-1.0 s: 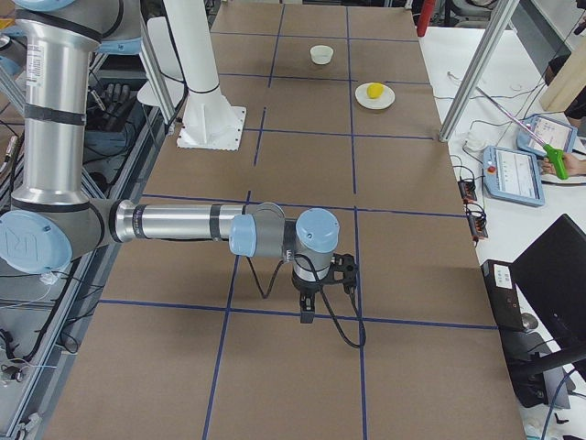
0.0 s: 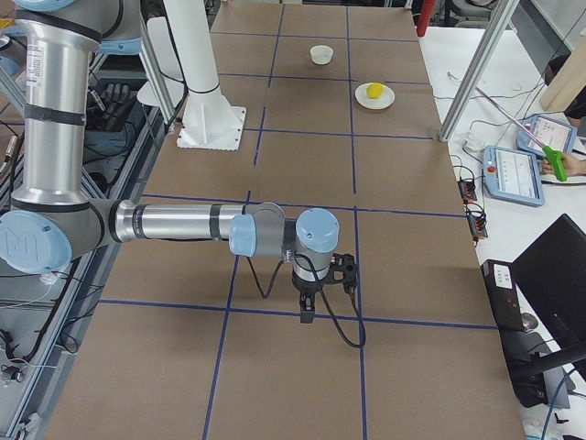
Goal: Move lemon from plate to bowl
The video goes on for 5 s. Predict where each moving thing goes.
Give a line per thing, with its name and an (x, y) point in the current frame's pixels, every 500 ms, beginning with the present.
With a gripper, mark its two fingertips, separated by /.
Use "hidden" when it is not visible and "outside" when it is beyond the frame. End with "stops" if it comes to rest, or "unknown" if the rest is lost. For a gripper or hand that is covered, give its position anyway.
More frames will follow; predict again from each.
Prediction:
yellow lemon: (375, 91) (375, 91) (375, 91) (375, 91) (375, 91) (375, 91) (375, 91) (375, 91) (371, 83) (358, 63) (346, 46)
robot's left gripper: outside/(352, 4) (365, 9)/(362, 17) (358, 33)/(357, 40) (371, 56)/(373, 65) (379, 75)/(383, 84) (376, 82)/(380, 92) (370, 88)/(375, 98) (369, 90)/(373, 100) (374, 86)/(377, 94) (362, 64)/(365, 71) (337, 46)/(338, 52)

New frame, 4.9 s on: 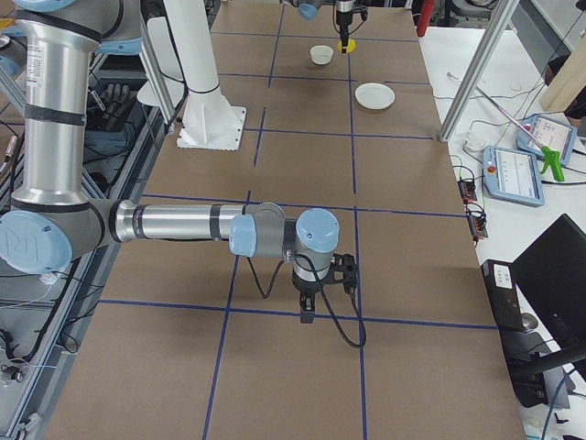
yellow lemon: (346, 46) (338, 44) (327, 42) (320, 44) (318, 51) stops
robot's left gripper: (339, 48)/(341, 54) (320, 38)/(321, 44) (316, 42)/(316, 49) (317, 44)/(317, 51) (318, 42)/(316, 50) (329, 21)/(324, 29) outside/(323, 5) outside stops

